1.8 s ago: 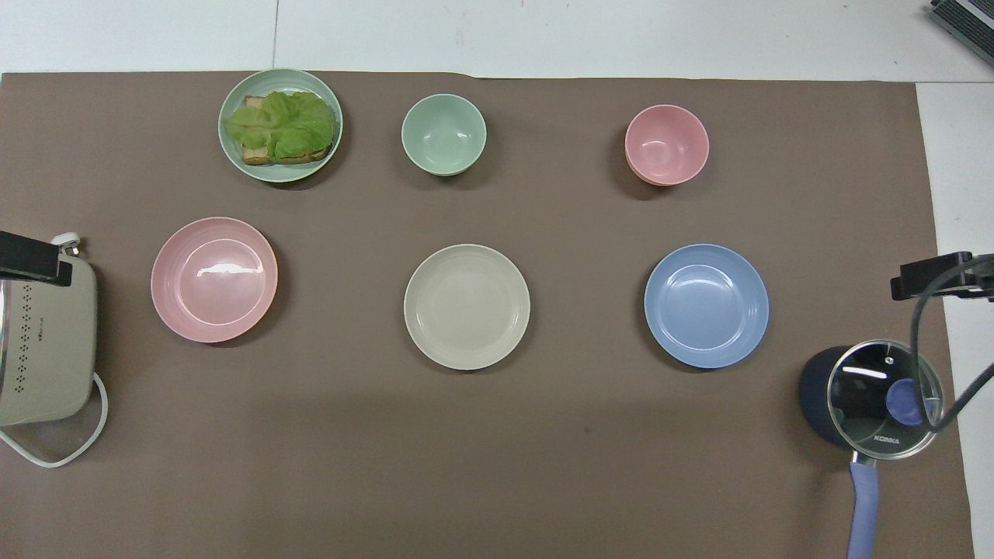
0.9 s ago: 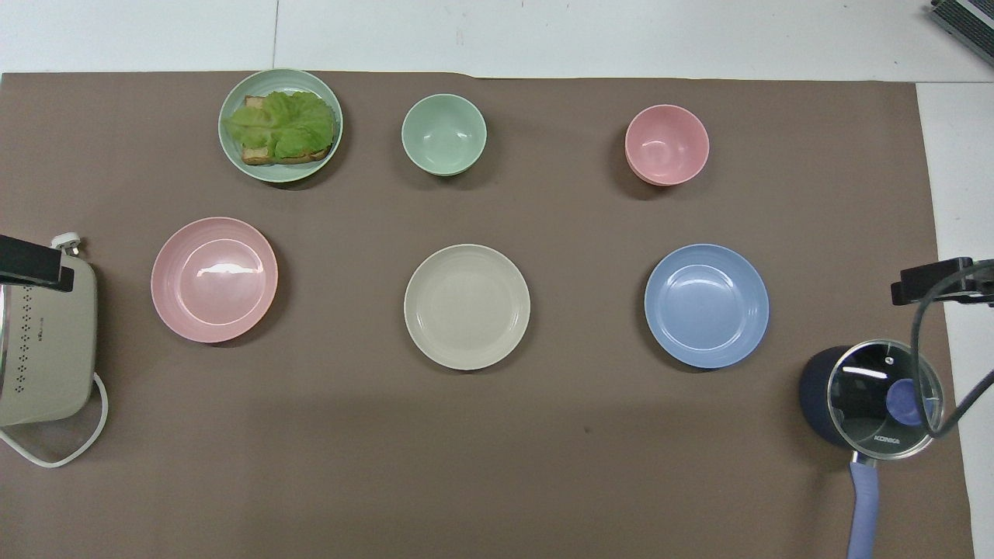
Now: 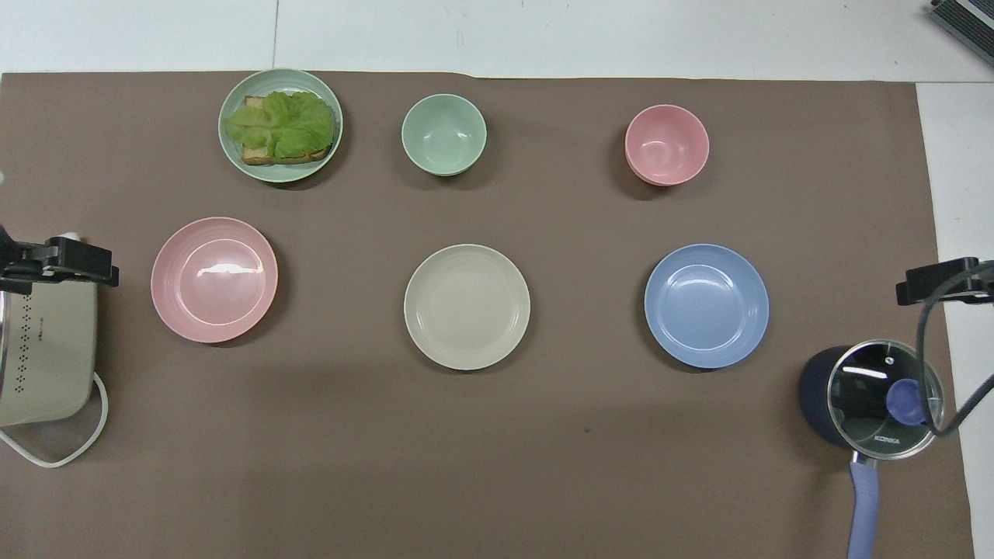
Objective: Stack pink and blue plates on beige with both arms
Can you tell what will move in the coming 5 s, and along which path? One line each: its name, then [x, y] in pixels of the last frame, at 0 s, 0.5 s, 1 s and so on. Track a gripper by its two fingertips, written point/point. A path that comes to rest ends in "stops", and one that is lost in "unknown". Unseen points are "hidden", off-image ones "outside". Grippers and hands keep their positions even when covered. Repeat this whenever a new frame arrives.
pink plate: [214, 279] [214, 279] [214, 279] [214, 279] [214, 279] [214, 279] [214, 279] [217, 286] [229, 276] [330, 276] [414, 290]
robot's left gripper: [108, 276]/[26, 284] [132, 281]/[60, 290] [163, 279]/[103, 289] [175, 288]/[119, 298] [180, 293]/[126, 303] [177, 294]/[130, 303] [178, 297]/[142, 305] [162, 300]/[157, 301] [142, 288]/[139, 289] [267, 284]/[264, 285] [347, 295]/[344, 296]
robot's right gripper: [992, 297]/[904, 294] [992, 298]/[903, 295] [992, 298]/[903, 296] [991, 299]/[902, 296] [991, 301]/[902, 299] [991, 302]/[902, 299] [991, 302]/[902, 300] [992, 303]/[902, 301] [989, 305]/[900, 303] [941, 295]/[861, 293] [855, 283]/[789, 283]

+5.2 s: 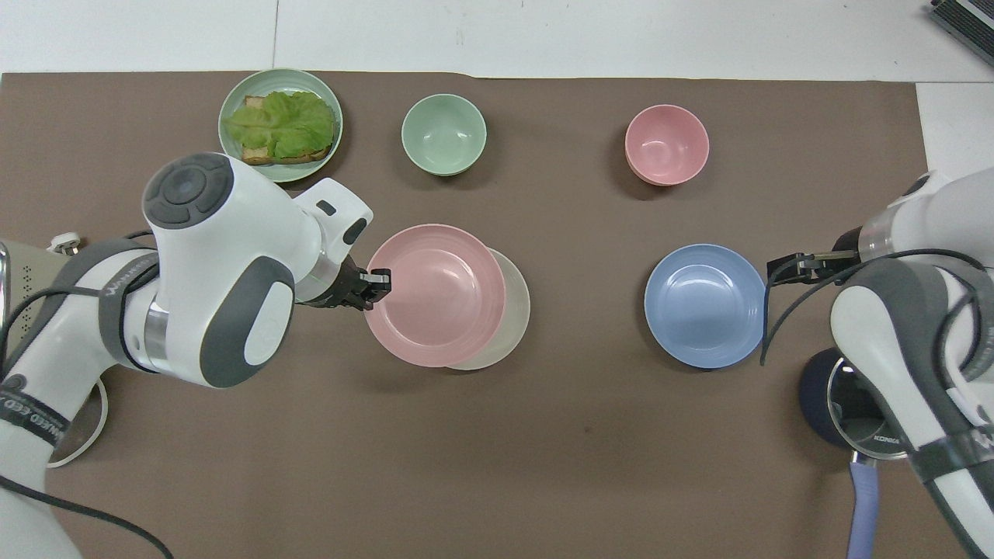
pink plate: [433, 295] [452, 307] [467, 310] stops
blue plate: [707, 306] [707, 306] [707, 306] [707, 306] [701, 299] [698, 288] [662, 281] [577, 283] [507, 289] [479, 290] [476, 295]
robot's left gripper: [367, 300]/[364, 301] [385, 310]/[382, 310] [406, 316]/[403, 317] [409, 309]/[393, 311] [418, 297]/[362, 305] [293, 242]/[230, 250] [188, 226]/[118, 232] [124, 233]/[41, 238] [89, 246]/outside stops
robot's right gripper: [831, 278]/[769, 279] [798, 286]/[743, 286] [777, 293]/[727, 293] [773, 295]/[734, 295] [753, 294]/[749, 294] [765, 281]/[763, 281] [734, 263]/[731, 263] [630, 269]/[627, 270] [565, 281]/[563, 282] [538, 286]/[536, 286] [539, 287]/[536, 287]

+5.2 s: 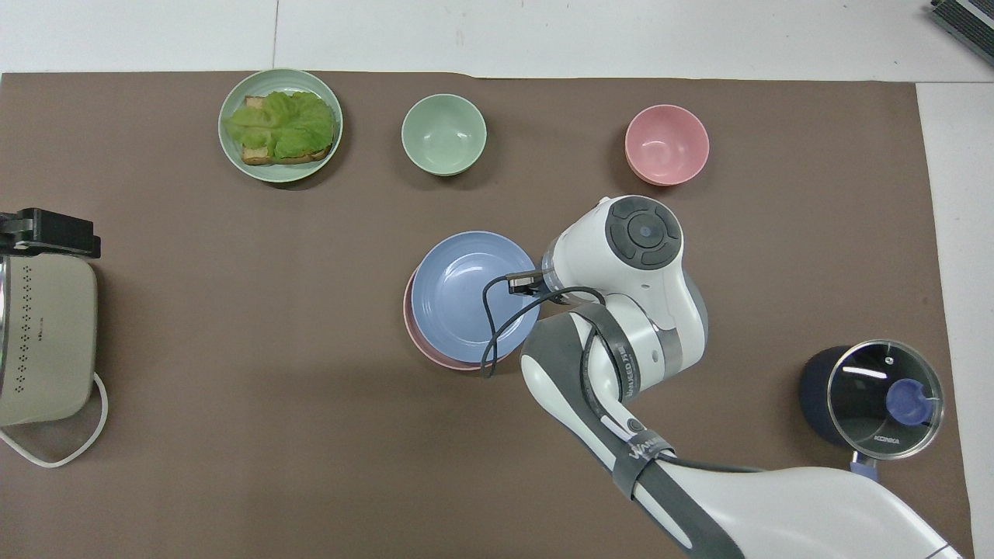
robot's right gripper: [539, 290]/[536, 290] [535, 296]/[532, 296] [532, 299]/[529, 299] [543, 299]/[518, 301] [573, 279]/[518, 281] [658, 231]/[596, 233] [731, 230]/[656, 224] [832, 235]/[746, 219] [956, 255]/[864, 226] outside/[933, 256] [981, 289]/[892, 276]

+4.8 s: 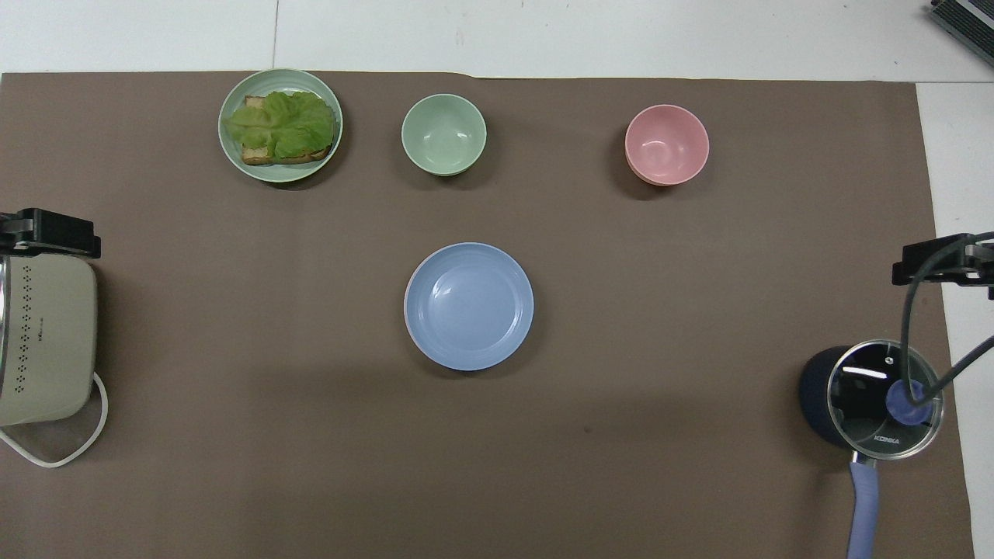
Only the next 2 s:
robot's right gripper: [990, 288]/[900, 275] [976, 288]/[887, 276] [969, 289]/[881, 283] [979, 288]/[891, 284] [982, 288]/[893, 284]

